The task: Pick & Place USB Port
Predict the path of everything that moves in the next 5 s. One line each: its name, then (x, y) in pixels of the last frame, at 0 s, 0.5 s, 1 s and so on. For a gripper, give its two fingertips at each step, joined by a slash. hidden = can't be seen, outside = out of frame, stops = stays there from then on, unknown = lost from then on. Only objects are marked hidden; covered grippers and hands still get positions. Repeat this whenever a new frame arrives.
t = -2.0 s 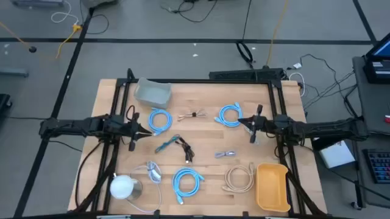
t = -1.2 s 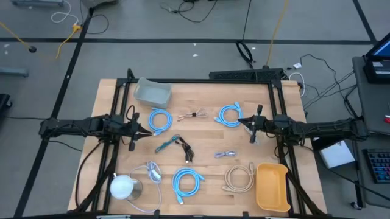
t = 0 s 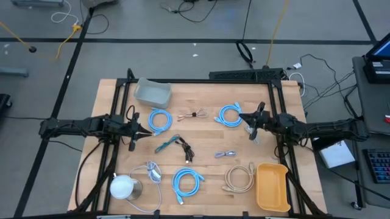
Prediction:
robot's left gripper: (152, 134)/(152, 136) (152, 134)/(152, 136) (154, 123)/(154, 124) (146, 106)/(145, 106) (149, 131)/(150, 132) (163, 128)/(164, 128) (164, 114)/(164, 116) (153, 120)/(153, 122) (158, 120)/(158, 122) (157, 121)/(157, 123) (156, 123)/(156, 124)
robot's right gripper: (239, 115)/(239, 115) (240, 113)/(240, 113) (246, 108)/(246, 108) (242, 111)/(242, 111) (238, 115)/(238, 115) (233, 102)/(234, 101) stops

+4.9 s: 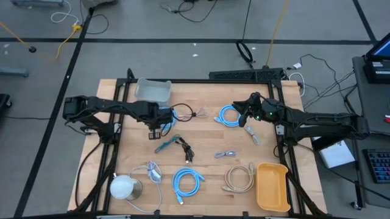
coiled blue cable: (166, 119) (166, 119) (166, 119) (166, 119) (166, 119) (166, 118) (167, 118) (167, 118) (168, 118) (169, 118) (176, 112)
robot's left gripper: (156, 123)/(156, 125) (157, 123)/(157, 125) (151, 120)/(152, 126) (166, 112)/(166, 119) (169, 118)/(170, 125) (169, 124)/(169, 130) (170, 123)/(170, 130) (171, 123)/(171, 128) (168, 123)/(169, 129) (170, 129)/(171, 130) (179, 120)/(179, 122)

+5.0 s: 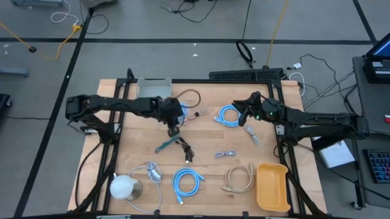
coiled blue cable: (176, 112) (175, 83) (169, 83) (163, 84) (158, 85) (162, 88) (166, 84) (171, 81) (169, 86) (169, 93) (169, 94)
robot's left gripper: (179, 120)/(179, 122) (183, 88)/(184, 89) (172, 84)/(173, 85) (162, 83)/(162, 82) (162, 83)/(163, 83) (164, 84)/(165, 84) (170, 84)/(170, 84) (174, 84)/(174, 84) (171, 90)/(171, 90) (171, 95)/(171, 95) (171, 96)/(171, 96)

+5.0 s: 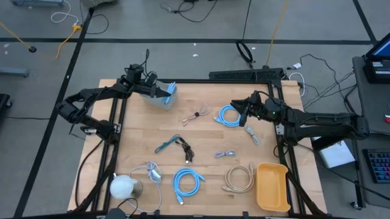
coiled blue cable: (230, 115) (230, 115) (230, 115) (230, 115) (230, 115) (230, 115) (230, 115) (230, 115) (230, 115) (225, 113) (220, 111)
robot's left gripper: (171, 96)/(171, 96) (172, 96)/(172, 96) (170, 96)/(171, 96) (170, 96)/(171, 96) (187, 94)/(186, 95) (183, 97)/(184, 100) (173, 86)/(173, 88) (173, 89)/(173, 92) (173, 89)/(173, 92) (173, 89)/(173, 91) (179, 98)/(179, 102)
robot's right gripper: (230, 103)/(231, 101) (230, 103)/(231, 101) (230, 103)/(231, 101) (230, 103)/(231, 101) (230, 103)/(231, 101) (234, 120)/(235, 118) (231, 124)/(232, 120) (233, 128)/(235, 120) (235, 129)/(235, 124) (223, 125)/(224, 124) (219, 112)/(218, 111)

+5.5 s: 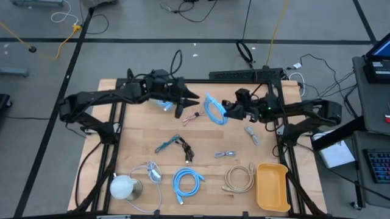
coiled blue cable: (215, 109) (216, 113) (217, 116) (216, 118) (212, 120) (199, 104) (191, 100) (170, 91) (158, 91) (154, 92) (155, 92)
robot's left gripper: (200, 99)/(200, 104) (206, 105)/(204, 111) (206, 118)/(203, 123) (207, 116)/(204, 120) (204, 118)/(203, 119) (189, 99)/(190, 99) (182, 96)/(182, 96) (153, 85)/(153, 86) (154, 90)/(154, 90) (144, 84)/(144, 84) (153, 86)/(153, 86)
robot's right gripper: (224, 116)/(222, 115) (229, 122)/(228, 121) (229, 121)/(228, 121) (227, 121)/(225, 121) (222, 117)/(216, 115) (215, 112)/(211, 109) (212, 105)/(208, 100) (207, 112)/(207, 107) stops

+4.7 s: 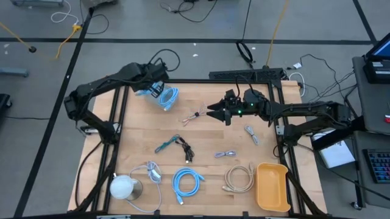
coiled blue cable: (151, 89) (157, 94) (155, 93) (152, 91) (153, 93) stops
robot's left gripper: (145, 80)/(146, 81) (156, 89)/(156, 89) (146, 86)/(147, 86) (144, 84)/(144, 84) (150, 87)/(150, 87) (153, 89)/(154, 89) (155, 84)/(157, 86) (160, 88)/(162, 90) (174, 83)/(176, 84) (146, 85)/(148, 88) (153, 98)/(154, 100)
robot's right gripper: (207, 113)/(207, 108) (207, 114)/(207, 108) (206, 115)/(206, 109) (206, 115)/(206, 109) (206, 120)/(205, 114) stops

